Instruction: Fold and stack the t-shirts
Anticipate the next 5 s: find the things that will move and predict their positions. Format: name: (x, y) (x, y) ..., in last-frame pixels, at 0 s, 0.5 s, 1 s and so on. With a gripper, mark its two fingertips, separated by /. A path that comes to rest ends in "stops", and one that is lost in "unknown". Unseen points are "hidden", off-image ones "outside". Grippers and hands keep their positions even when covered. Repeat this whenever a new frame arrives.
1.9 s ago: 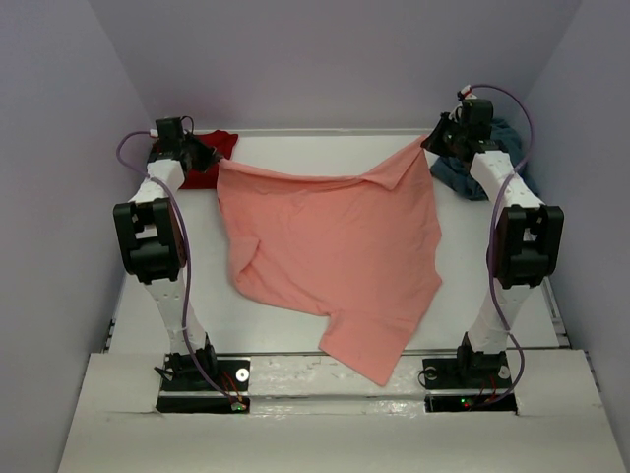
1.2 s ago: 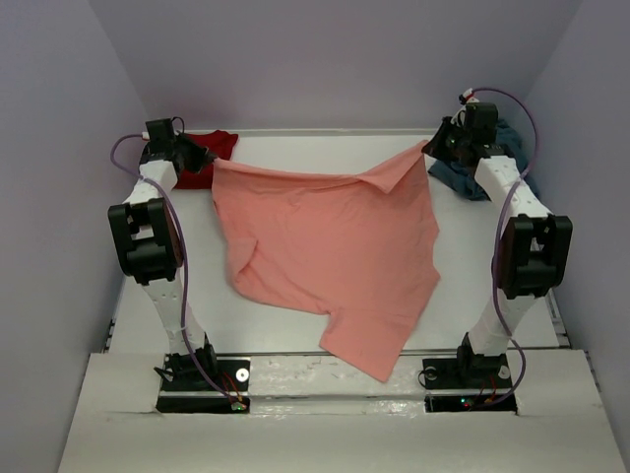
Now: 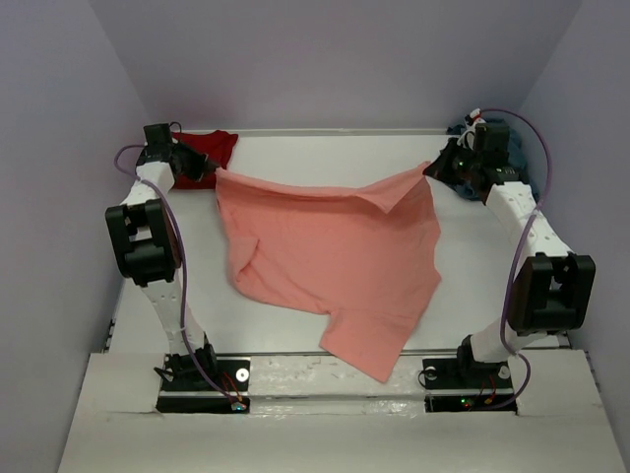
robot's left gripper: (218, 166)/(218, 166) (214, 166)/(214, 166) (219, 183)/(219, 183) (219, 191)/(219, 191) (214, 206)/(222, 192) (198, 182)/(209, 166) (207, 183)/(217, 168) (228, 170)/(235, 161) (261, 184)/(261, 184) (260, 196)/(260, 196) (258, 212)/(258, 212)
robot's right gripper: (425, 170)/(425, 170) (423, 186)/(423, 186) (415, 207)/(415, 207) (417, 224)/(417, 224) (408, 234)/(434, 245) (411, 210)/(438, 220) (410, 210)/(425, 216) (420, 213)/(421, 214) (423, 220)/(423, 220) (422, 221)/(422, 221) (423, 214)/(423, 214)

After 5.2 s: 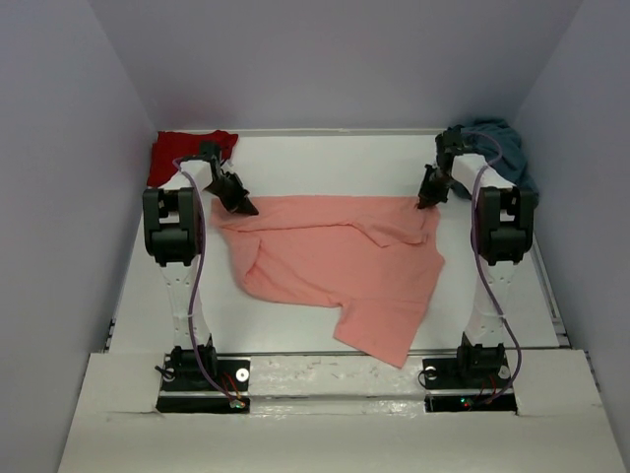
pink t-shirt: (343, 262) (349, 249) stops
robot's left gripper: (259, 213)/(259, 213) (257, 207)/(257, 207) (260, 183)/(260, 183) (278, 219)/(281, 217) (256, 238)/(265, 234) (244, 236)/(264, 232) (249, 244)/(267, 241) (253, 238)/(260, 237) (248, 241)/(264, 239) (260, 248)/(260, 248) (246, 241)/(254, 240)
robot's right gripper: (423, 207)/(423, 207) (419, 187)/(419, 187) (426, 171)/(426, 171) (415, 192)/(435, 201) (399, 233)/(420, 241) (391, 236)/(412, 244) (398, 253)/(398, 253) (392, 257)/(392, 257) stops

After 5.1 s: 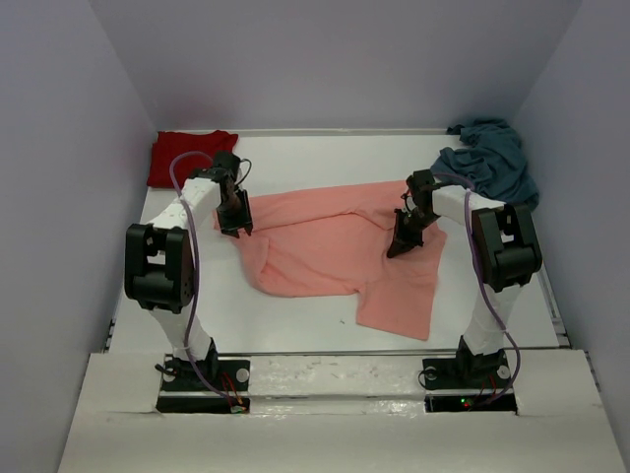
robot's left gripper: (241, 237)/(251, 234) (239, 242)/(254, 239) (251, 248)/(253, 247) (244, 250)/(245, 250) (234, 260)/(237, 259) (235, 275)/(243, 272) (230, 268)/(240, 263) (226, 251)/(241, 247) (232, 260)/(248, 256) stops

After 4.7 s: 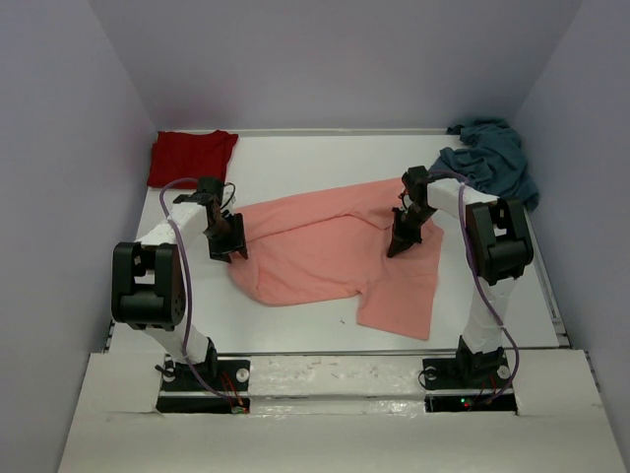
robot's left gripper: (232, 260)/(248, 257) (233, 260)/(248, 257) (235, 254)/(247, 252) (236, 257)/(248, 254) (239, 264)/(245, 262) (242, 271)/(242, 271) (240, 279)/(240, 279) (239, 292)/(239, 292) (230, 296)/(230, 296) (226, 288)/(226, 288) (205, 277)/(207, 275)

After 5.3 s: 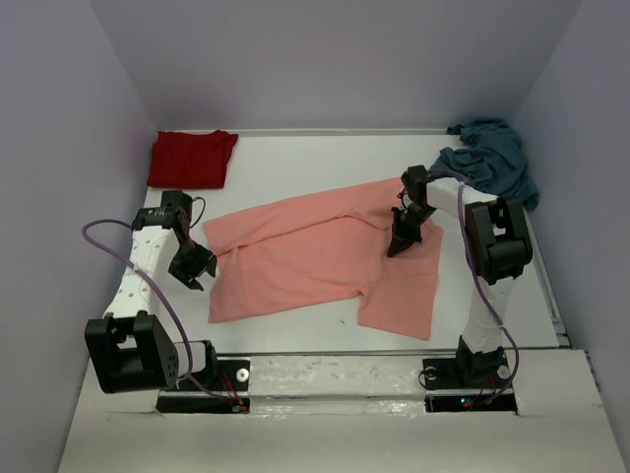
robot's left gripper: (201, 288)/(212, 276) (198, 245)/(214, 227) (207, 235)/(223, 220) (205, 216)/(219, 204) (215, 222)/(215, 222) (218, 234)/(218, 234) (216, 217)/(216, 217) (217, 199)/(217, 199) (218, 189)/(218, 189) (214, 150)/(219, 147) (287, 210)/(287, 210)
robot's right gripper: (392, 255)/(392, 255) (393, 229)/(393, 229) (388, 200)/(404, 204) (398, 190)/(398, 190) (399, 191)/(399, 191) (399, 192)/(399, 192) (411, 200)/(411, 200) (422, 208)/(422, 208) (426, 211)/(426, 211) (410, 163)/(429, 168) (394, 219)/(412, 227)

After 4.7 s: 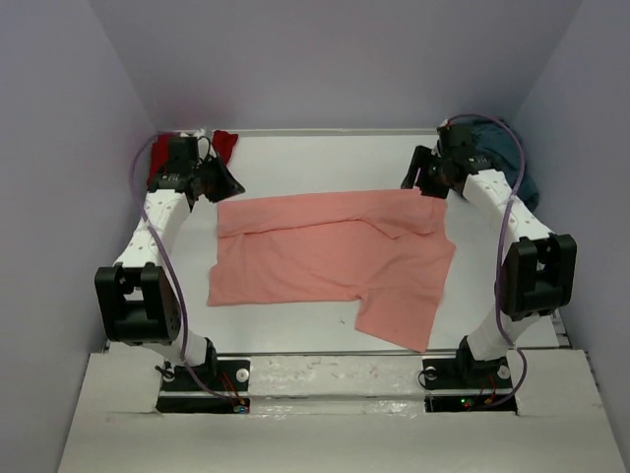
robot's left gripper: (244, 189)/(244, 189) (308, 204)/(308, 204) (378, 211)/(378, 211) (379, 226)/(390, 225) (376, 241)/(387, 240) (378, 240)/(389, 240) (383, 234)/(394, 234) (389, 233)/(391, 233) stops
robot's right gripper: (403, 184)/(422, 191) (393, 219)/(410, 229) (414, 222)/(427, 235) (423, 223)/(436, 236) (426, 224)/(439, 237) (427, 223)/(440, 236) (426, 222)/(439, 235) (427, 222)/(440, 235) (427, 222)/(440, 235) (430, 226)/(437, 233) (433, 234)/(433, 234)

